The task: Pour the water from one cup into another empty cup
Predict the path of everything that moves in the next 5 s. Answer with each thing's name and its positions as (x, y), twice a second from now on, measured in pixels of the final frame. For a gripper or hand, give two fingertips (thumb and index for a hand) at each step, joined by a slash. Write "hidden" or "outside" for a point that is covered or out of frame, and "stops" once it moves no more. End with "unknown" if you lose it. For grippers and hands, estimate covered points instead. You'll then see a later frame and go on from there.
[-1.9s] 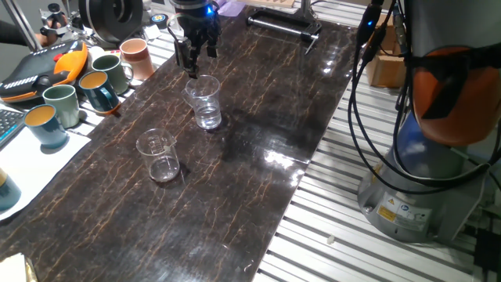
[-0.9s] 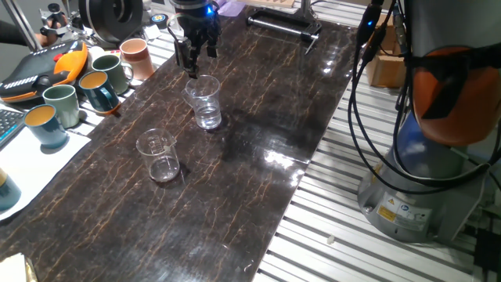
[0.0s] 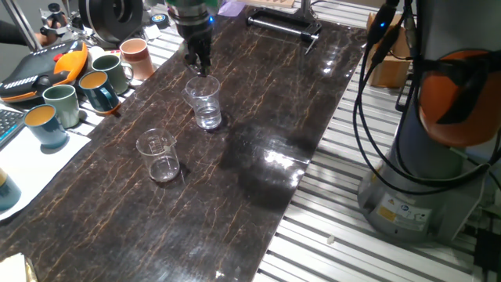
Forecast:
human hand: (53, 24)/(63, 20) (47, 19)/(58, 13) (41, 13)/(54, 7) (31, 14)/(46, 6) (26, 14)/(41, 3) (24, 16)/(40, 5) (23, 14)/(38, 2) (16, 6)/(27, 0) (20, 11)/(33, 1) (23, 16)/(38, 4) (23, 17)/(39, 6)
gripper: (203, 74)/(206, 66) (204, 70)/(204, 70) (204, 71)/(204, 71) (204, 71)/(205, 71) (196, 80)/(203, 72) (184, 88)/(199, 74) (185, 90)/(199, 76) (186, 91)/(198, 76) (187, 99)/(196, 84) (187, 106)/(196, 91) (188, 108)/(196, 95)

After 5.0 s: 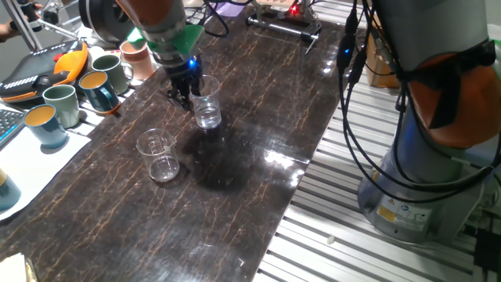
clear plastic pitcher with handle: (204, 101) (204, 101) (202, 100) (201, 101) (200, 100) (199, 99) (199, 99) (199, 98) (202, 89) (205, 75) (206, 69)
gripper: (188, 108)/(196, 95) (190, 107)/(195, 98) (191, 105)/(194, 100) (192, 102)/(193, 102) (192, 101)/(192, 100) (191, 99)/(192, 98) (191, 99)/(192, 98) (192, 99)/(192, 98) (193, 91)/(194, 90) (196, 71)/(197, 70) (197, 63)/(197, 62)

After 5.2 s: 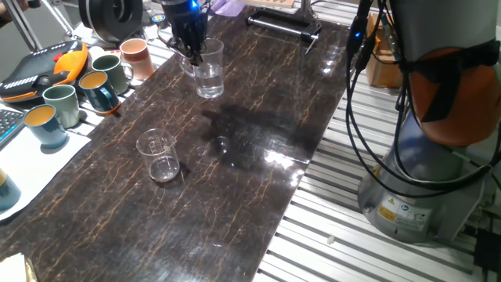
clear plastic pitcher with handle: (206, 68) (204, 68) (199, 72) (194, 77) (189, 83) (187, 85) (186, 83) (178, 85) (172, 89) (163, 101) (154, 114)
gripper: (197, 63)/(197, 62) (197, 63)/(197, 62) (192, 64)/(192, 64) (179, 74)/(180, 73) (177, 80)/(177, 79) (177, 80)/(177, 79) (177, 79)/(178, 79) (175, 79)/(176, 78) (158, 79)/(159, 79) (143, 87)/(144, 87) (135, 101)/(137, 100)

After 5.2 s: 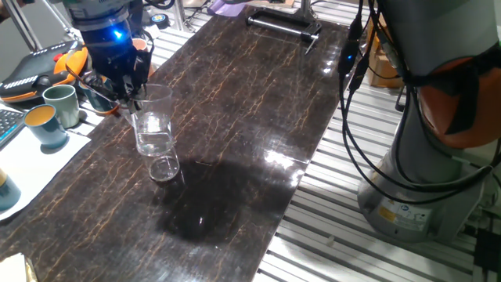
clear plastic pitcher with handle: (150, 119) (151, 118) (152, 117) (150, 118) (139, 127) (130, 135) (128, 142) (125, 150) (127, 153) (130, 155) (131, 156)
gripper: (134, 107)/(135, 107) (135, 107)/(136, 107) (136, 107)/(138, 106) (137, 107)/(138, 106) (125, 110)/(126, 110) (112, 121)/(114, 121) (108, 128)/(110, 128) (111, 131)/(112, 131) (113, 135)/(114, 135) (119, 134)/(120, 134) (120, 133)/(121, 133)

